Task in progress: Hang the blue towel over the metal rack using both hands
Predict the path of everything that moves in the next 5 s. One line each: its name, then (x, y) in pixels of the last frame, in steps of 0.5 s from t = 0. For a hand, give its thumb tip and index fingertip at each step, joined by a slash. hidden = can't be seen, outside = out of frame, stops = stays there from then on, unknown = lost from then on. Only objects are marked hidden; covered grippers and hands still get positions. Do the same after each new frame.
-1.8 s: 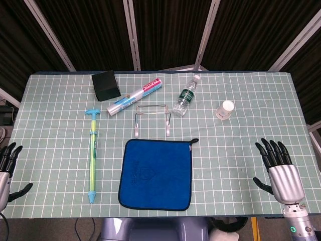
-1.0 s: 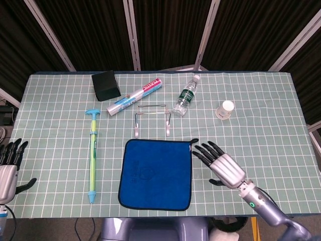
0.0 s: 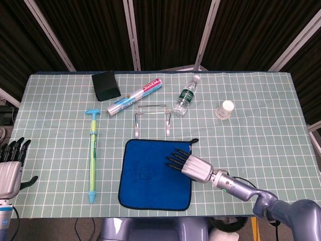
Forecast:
left robot hand: (37, 177)/(30, 140) (37, 176)/(30, 140) (38, 177)/(31, 140) (38, 177)/(31, 141) (41, 175)/(35, 139) (44, 174)/(39, 138) (49, 173)/(47, 137) (93, 168)/(103, 146) (117, 170)/(132, 155) (125, 171)/(140, 160) (127, 170)/(141, 161)
right robot hand: (187, 174)/(166, 164) (189, 173)/(168, 162) (188, 174)/(168, 164) (183, 171)/(166, 163) (180, 170)/(170, 165) (182, 171)/(176, 167) (185, 173)/(180, 168) (181, 173)/(178, 170) (180, 172)/(177, 168) (182, 171)/(178, 167) (183, 171)/(179, 167)

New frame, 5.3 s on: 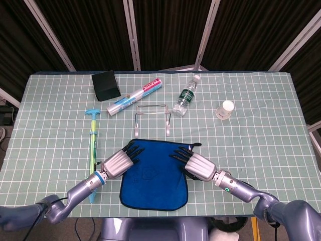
blue towel: (154, 175) (154, 175) (154, 175) (155, 175) (155, 175) (157, 173) (159, 156) (154, 123) (147, 116) (148, 120) (149, 123)
left robot hand: (125, 170)/(139, 160) (125, 170)/(138, 161) (122, 169)/(134, 160) (127, 169)/(139, 161) (131, 169)/(141, 163) (133, 166)/(140, 161) (134, 148)/(141, 140) (129, 111)/(134, 104) (119, 105)/(123, 98) (118, 111)/(122, 103) (114, 115)/(120, 101)
right robot hand: (183, 171)/(180, 167) (183, 171)/(180, 167) (184, 171)/(180, 167) (183, 171)/(179, 167) (184, 171)/(180, 167) (184, 168)/(180, 164) (184, 149)/(180, 143) (177, 111)/(173, 104) (177, 103)/(173, 97) (179, 109)/(176, 103) (184, 116)/(179, 104)

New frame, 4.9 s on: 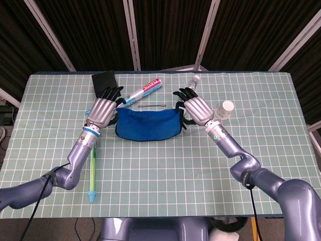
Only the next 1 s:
left robot hand: (118, 113)/(125, 102) (99, 121)/(101, 95) (60, 151)/(58, 116)
right robot hand: (181, 112)/(177, 105) (194, 128)/(188, 99) (230, 154)/(228, 118)

